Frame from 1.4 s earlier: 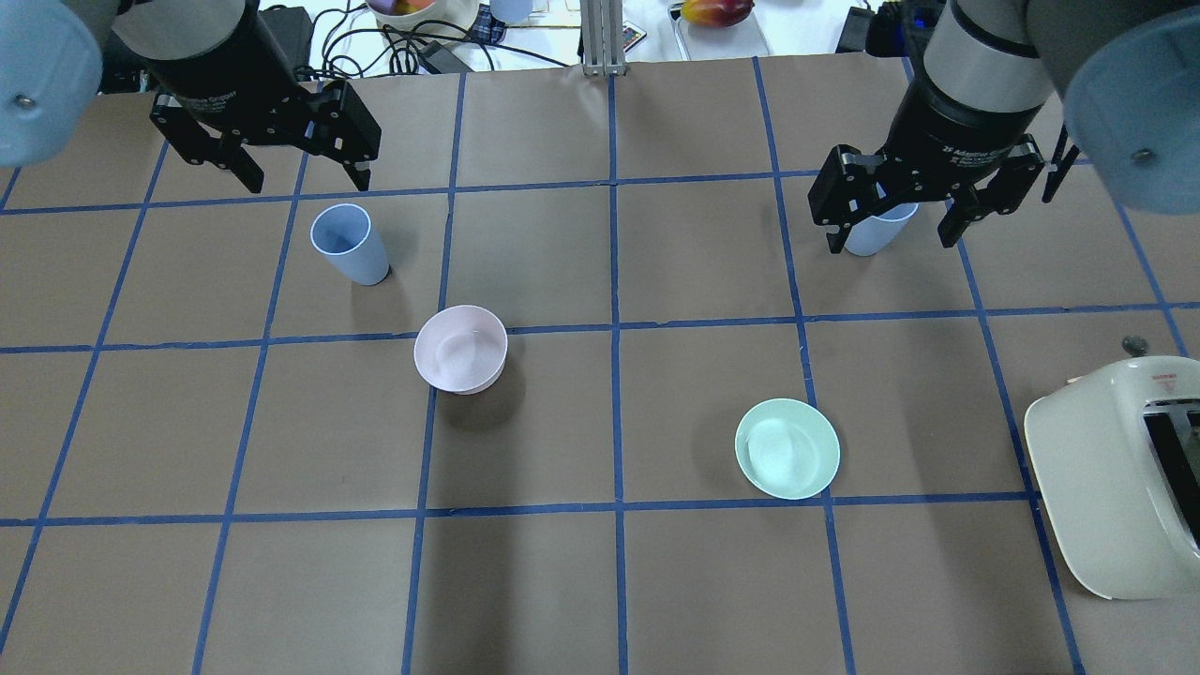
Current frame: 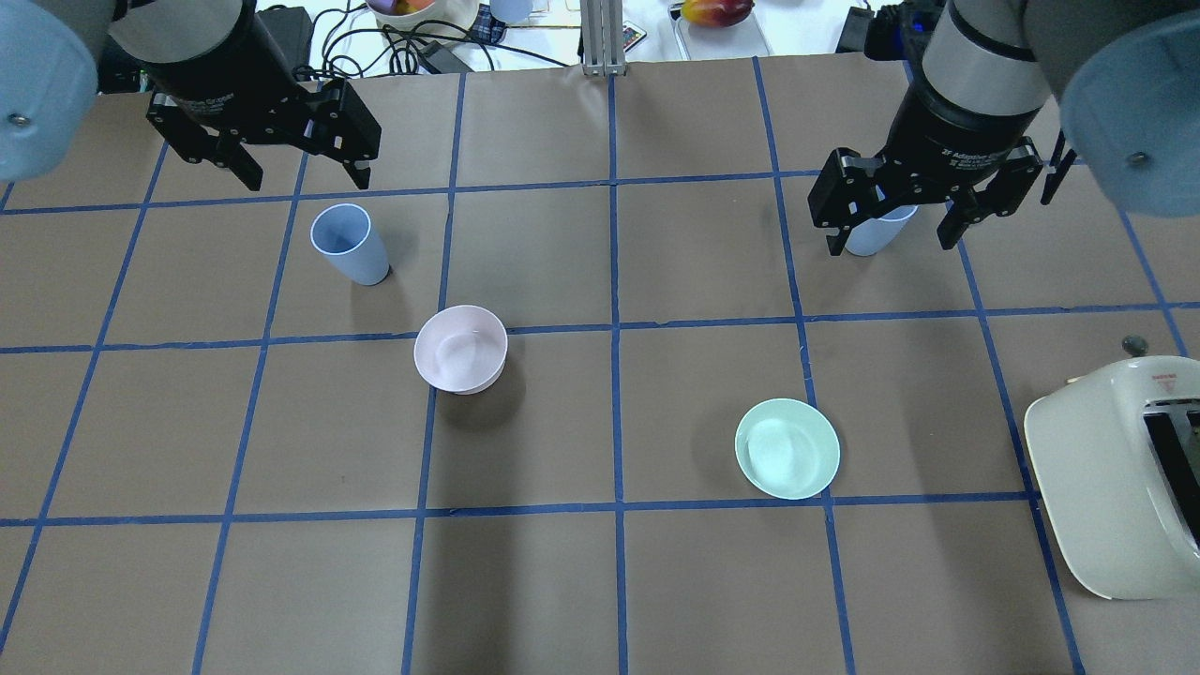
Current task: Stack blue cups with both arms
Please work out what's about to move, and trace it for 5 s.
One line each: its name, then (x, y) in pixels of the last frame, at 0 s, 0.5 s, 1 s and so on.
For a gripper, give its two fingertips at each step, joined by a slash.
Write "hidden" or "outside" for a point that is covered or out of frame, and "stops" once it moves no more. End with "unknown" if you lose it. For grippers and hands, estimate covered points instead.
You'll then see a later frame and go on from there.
blue cup: (351, 244) (351, 244) (351, 244) (351, 244) (351, 244) (363, 237) (388, 224) (492, 206) (574, 187) (603, 186) (613, 188)
robot's left gripper: (263, 182)/(361, 180) (262, 173)/(359, 170) (307, 184)/(390, 182) (335, 185)/(404, 184) (343, 213)/(400, 215) (374, 226)/(378, 226) (396, 209)/(399, 209) (509, 185)/(512, 184) (597, 158)/(600, 157) (622, 168)/(626, 166) (569, 133)/(614, 114)
robot's right gripper: (835, 246)/(936, 241) (844, 239)/(945, 234) (892, 191)/(988, 192) (901, 127)/(982, 118) (898, 136)/(971, 126) (894, 159)/(963, 152) (882, 194)/(946, 189) (883, 212)/(931, 209) (904, 229)/(909, 229) (906, 231)/(910, 231) (910, 209)/(914, 209)

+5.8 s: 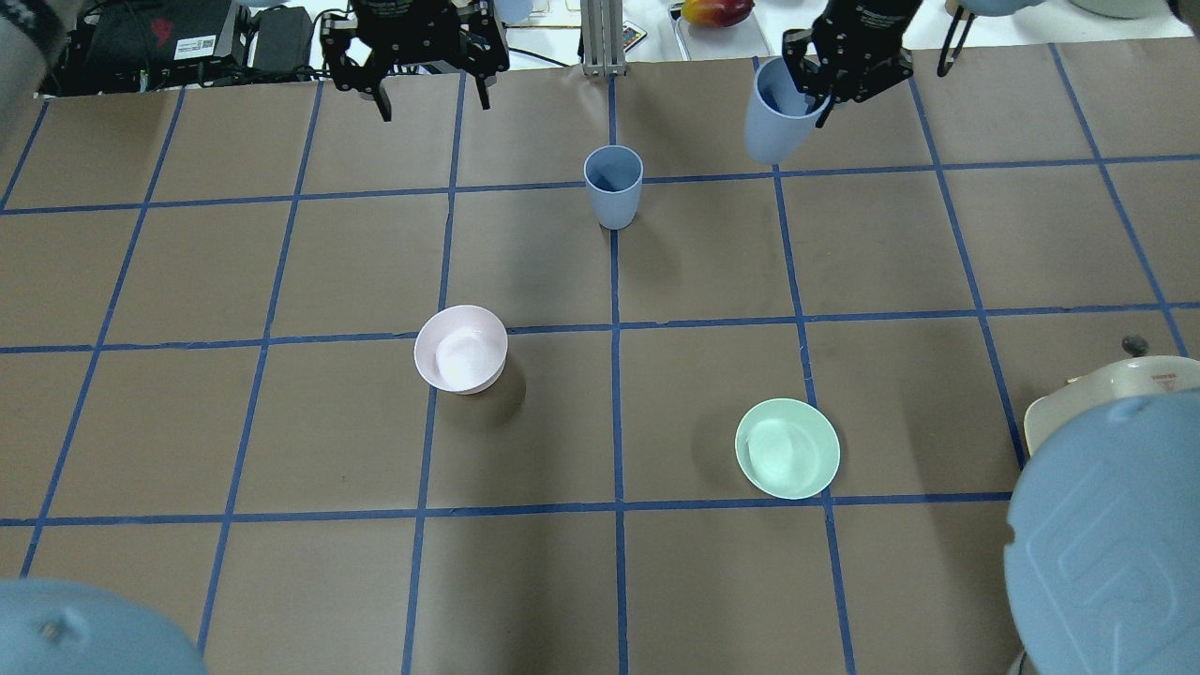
blue cup: (782, 111) (701, 84) (652, 106) (607, 128) (606, 140) (611, 155) stops
robot's left gripper: (389, 113)/(479, 102) (259, 148)/(371, 140) (264, 200)/(368, 188) (263, 195)/(360, 185) (244, 198)/(343, 189) stops
robot's right gripper: (809, 122)/(814, 123) (689, 97)/(693, 98) (650, 122)/(654, 123) (632, 140)/(636, 141) (630, 151)/(634, 152) (623, 154)/(643, 161) (610, 142)/(675, 162) (629, 125)/(699, 146) (723, 99)/(808, 107) (796, 132)/(896, 135) (829, 183)/(930, 186)

